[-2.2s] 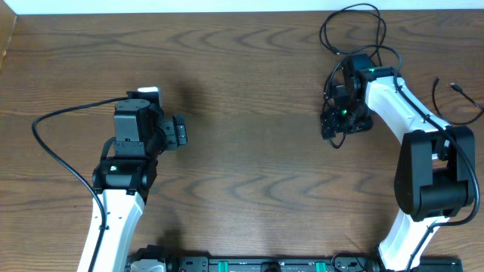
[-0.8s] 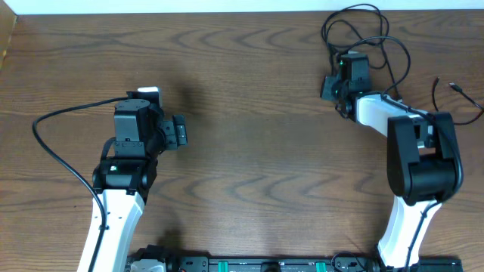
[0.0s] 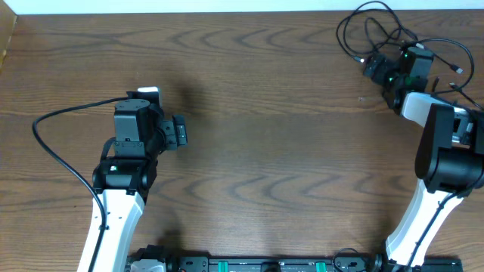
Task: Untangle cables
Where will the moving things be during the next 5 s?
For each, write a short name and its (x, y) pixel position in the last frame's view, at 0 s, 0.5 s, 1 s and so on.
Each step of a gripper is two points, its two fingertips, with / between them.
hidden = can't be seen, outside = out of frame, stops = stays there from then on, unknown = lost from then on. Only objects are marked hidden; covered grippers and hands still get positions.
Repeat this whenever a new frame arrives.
robot's left gripper: (141, 118)/(178, 116) (141, 118)/(178, 117) (141, 118)/(178, 116) (141, 118)/(178, 116) (141, 118)/(178, 116) (141, 118)/(178, 116) (143, 133)/(180, 132) (144, 141)/(179, 137) (143, 152)/(177, 148) (141, 157)/(177, 154) (140, 157)/(176, 154)
robot's right gripper: (370, 62)/(397, 74) (376, 77)/(408, 89) (395, 57)/(433, 69) (393, 65)/(430, 78) (390, 74)/(427, 87) stops

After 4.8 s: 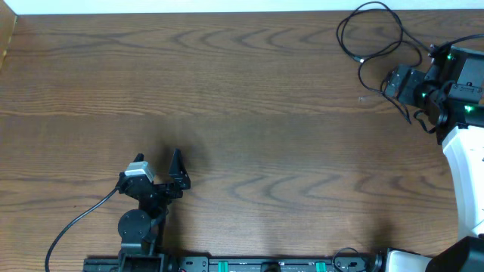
robot's right gripper: (390, 74)/(427, 87) (390, 74)/(427, 87) (390, 74)/(427, 87) (390, 74)/(427, 87) (389, 77)/(426, 90) (379, 102)/(412, 114) (382, 125)/(416, 134) (380, 131)/(414, 140) (375, 143)/(408, 153) (368, 156)/(401, 167) (368, 150)/(409, 153)

